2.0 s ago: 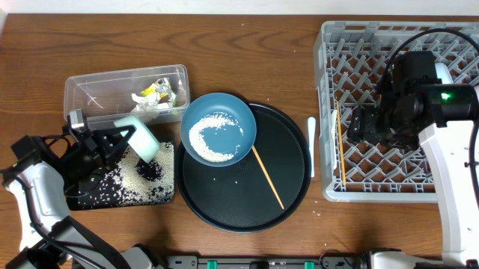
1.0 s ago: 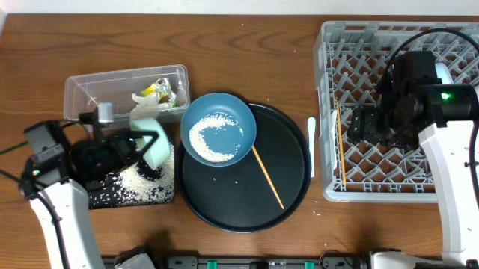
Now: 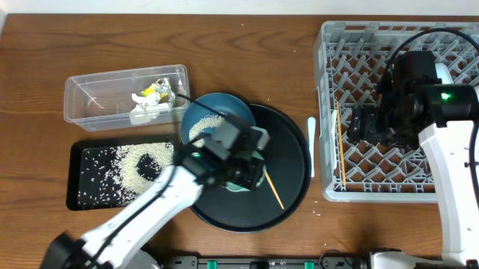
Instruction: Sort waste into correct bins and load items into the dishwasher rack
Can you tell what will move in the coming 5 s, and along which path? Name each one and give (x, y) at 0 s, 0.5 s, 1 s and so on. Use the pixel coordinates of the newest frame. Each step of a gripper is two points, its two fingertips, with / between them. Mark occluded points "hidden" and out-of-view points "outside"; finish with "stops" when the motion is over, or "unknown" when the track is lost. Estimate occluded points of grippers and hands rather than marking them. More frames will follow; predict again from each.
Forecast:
small mint green bowl: (242, 171) (256, 177) (260, 180) stops
large blue bowl: (218, 129) (218, 129) (218, 129) (218, 129) (217, 127) (215, 123) (204, 126) (186, 132) (170, 139) (159, 145) (145, 141)
robot's left gripper: (265, 175)/(266, 175) (269, 181)/(278, 185) (257, 146)/(275, 154) (250, 122)/(269, 127) (248, 133)/(264, 138) (249, 133)/(251, 133) (251, 126)/(252, 127) (242, 134)/(243, 134) (202, 127)/(203, 127) (182, 122)/(183, 121) (145, 117)/(145, 117)

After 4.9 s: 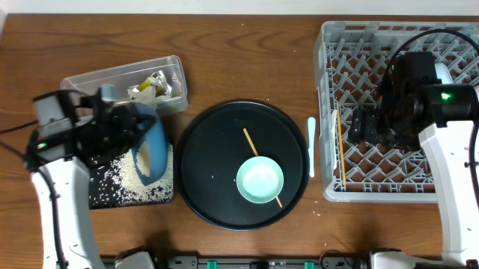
large blue bowl: (149, 143) (131, 132) (131, 129) (131, 129) (132, 135) (131, 136) (130, 136) (129, 137) (148, 133) (176, 129) (202, 131)
robot's left gripper: (153, 119)/(154, 118) (126, 111)/(126, 111) (123, 109)/(123, 109) (123, 112)/(123, 112) (124, 113)/(124, 113) (120, 115)/(120, 114) (119, 117)/(119, 117) (119, 117)/(119, 116) (130, 118)/(130, 118) (189, 118)/(190, 118) (236, 130)/(237, 130)

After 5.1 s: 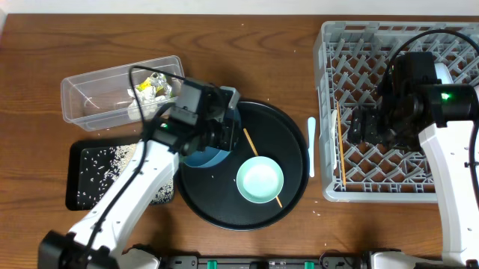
small mint green bowl: (260, 179) (269, 189) (271, 191) (271, 191) (277, 177) (284, 160) (343, 81) (448, 22) (444, 33) (417, 49) (394, 57)
large blue bowl: (205, 132) (221, 138) stops
robot's left gripper: (239, 131)/(240, 131) (233, 130)/(245, 132) (199, 140)/(214, 141) (142, 156)/(163, 149) stops
robot's right gripper: (351, 135)/(390, 141) (349, 135)/(391, 141) (321, 143)/(358, 137) (279, 171)/(307, 156) (279, 185)/(297, 176) (303, 170)/(303, 170) (384, 75)/(384, 75) (477, 31)/(477, 31) (456, 42)/(456, 42) (439, 53)/(439, 53) (398, 62)/(409, 61)

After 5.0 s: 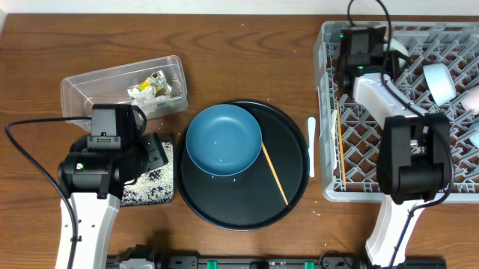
small mint green bowl: (394, 57) (379, 62) (379, 62) (379, 62) (379, 62) (379, 62) hidden (379, 62) (379, 62) (379, 62) hidden
large blue bowl: (224, 140) (224, 140) (224, 140) (224, 140) (224, 140) (258, 129) (370, 73) (425, 75) (418, 78) (405, 79) (389, 79)
robot's right gripper: (398, 62)/(409, 61) (367, 71)/(397, 67) (324, 76)/(353, 71) (258, 124)/(278, 117) (256, 136)/(258, 136) (283, 107)/(283, 107) (430, 60)/(430, 60) (470, 89)/(470, 89) (448, 93)/(448, 93) (441, 93)/(441, 93) (429, 92)/(430, 92)

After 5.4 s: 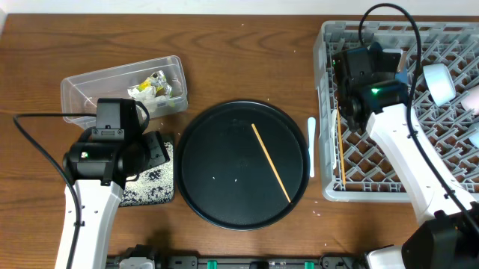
large blue bowl: (376, 79) (359, 84) (354, 88) (349, 93) stops
wooden chopstick: (271, 163) (271, 163) (271, 163) (271, 163) (271, 163) (271, 163) (270, 163) (274, 160) (310, 141) (377, 130) (413, 125)
robot's right gripper: (388, 94)/(403, 96) (341, 107)/(371, 109) (341, 103)/(376, 107) (329, 105)/(363, 105) (268, 141)/(289, 132) (262, 165)/(279, 158) (266, 165)/(274, 162) (271, 165)/(271, 165) (318, 131)/(318, 131) (408, 114)/(408, 114) (415, 122)/(415, 122)

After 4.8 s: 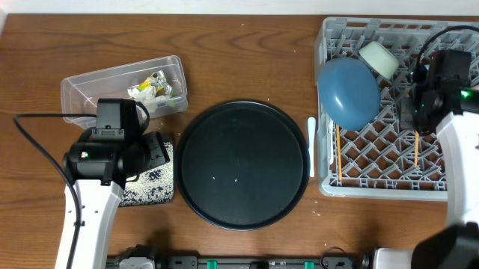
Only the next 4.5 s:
small mint green bowl: (379, 59) (379, 59) (379, 59) (384, 60) (390, 62) (395, 63) stops
large blue bowl: (349, 93) (349, 93) (349, 93) (359, 96) (369, 100) (379, 103) stops
wooden chopstick: (417, 123) (406, 129) (396, 134) (407, 133) (417, 132) (428, 131) stops
round black tray: (242, 164) (242, 164) (242, 164) (242, 164) (242, 164) (242, 164) (242, 164) (242, 164) (239, 164) (226, 164)
black rectangular rice tray: (121, 173) (121, 173) (121, 173) (121, 173) (121, 173) (121, 173) (121, 173) (121, 173) (117, 173) (104, 173)
grey dishwasher rack: (403, 109) (403, 109) (403, 109) (408, 109) (413, 108) (418, 108) stops
robot's right gripper: (418, 118)/(418, 118) (401, 123)/(420, 123) (377, 119)/(378, 119) (315, 126)/(315, 126) (327, 142)/(327, 142) (362, 136)/(362, 136) (318, 140)/(330, 140) (314, 150)/(318, 151) (308, 163)/(313, 164) (299, 159)/(309, 160)

